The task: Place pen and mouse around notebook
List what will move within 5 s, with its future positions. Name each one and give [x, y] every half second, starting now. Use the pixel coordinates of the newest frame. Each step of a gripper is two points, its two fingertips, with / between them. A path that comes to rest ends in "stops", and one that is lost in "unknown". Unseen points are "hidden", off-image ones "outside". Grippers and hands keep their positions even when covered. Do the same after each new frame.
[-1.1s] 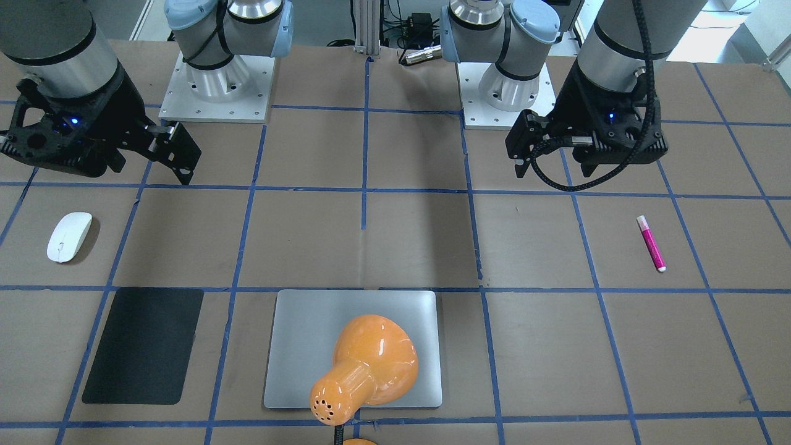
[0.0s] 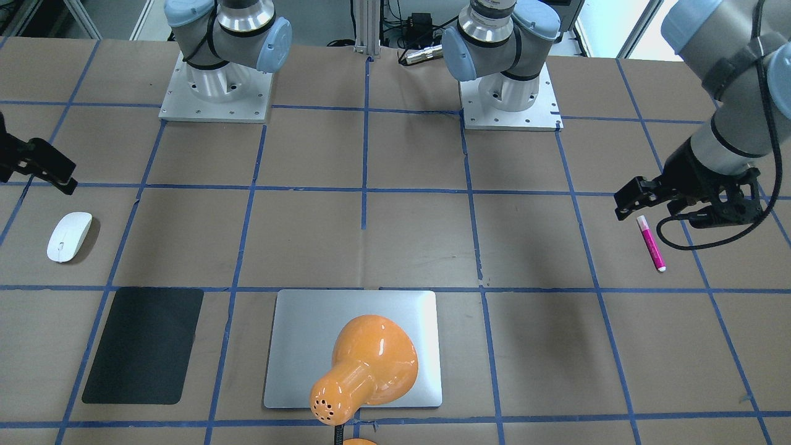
white computer mouse: [69, 236] [69, 236] [69, 236] [69, 236] [67, 237] [78, 256] [102, 294] [125, 332] [141, 343] [148, 347] [148, 347]
pink pen with white cap: [651, 244] [651, 244] [651, 244] [652, 243] [657, 243] [628, 238] [563, 228] [498, 219] [434, 229] [390, 236] [361, 242]
robot's left gripper: [663, 209]/[615, 214] [678, 225]/[639, 228] [676, 233]/[638, 237] [670, 243]/[640, 248] [657, 247]/[647, 248] [662, 242]/[656, 244] [608, 226]/[602, 229] [505, 221]/[501, 227] [435, 225]/[434, 231] [383, 242]/[383, 249] [361, 242]/[361, 249]
robot's right gripper: [74, 190]/[15, 179] [53, 229]/[4, 222] [82, 250]/[40, 247] [87, 247]/[45, 243] [90, 241]/[54, 237] [79, 244]/[50, 241] [92, 286]/[60, 284] [146, 333]/[114, 331] [165, 346]/[133, 344] [165, 331]/[113, 329] [181, 242]/[122, 236]

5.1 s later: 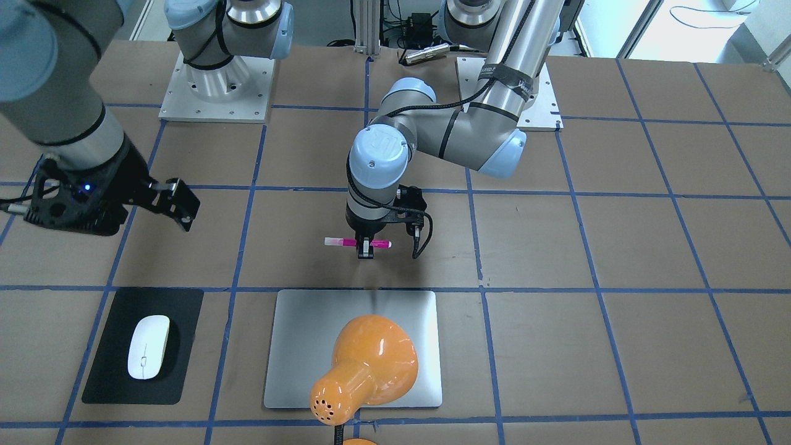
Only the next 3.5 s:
robot's left gripper: [361, 241]/[361, 248] [366, 238]/[367, 247] [378, 226]/[375, 257] [435, 230]/[417, 266] [512, 214]/[483, 240] [560, 191]/[513, 203] [575, 178]/[518, 179] [587, 175]/[527, 174]
robot's right gripper: [187, 228]/[128, 221] [219, 173]/[159, 166] stops

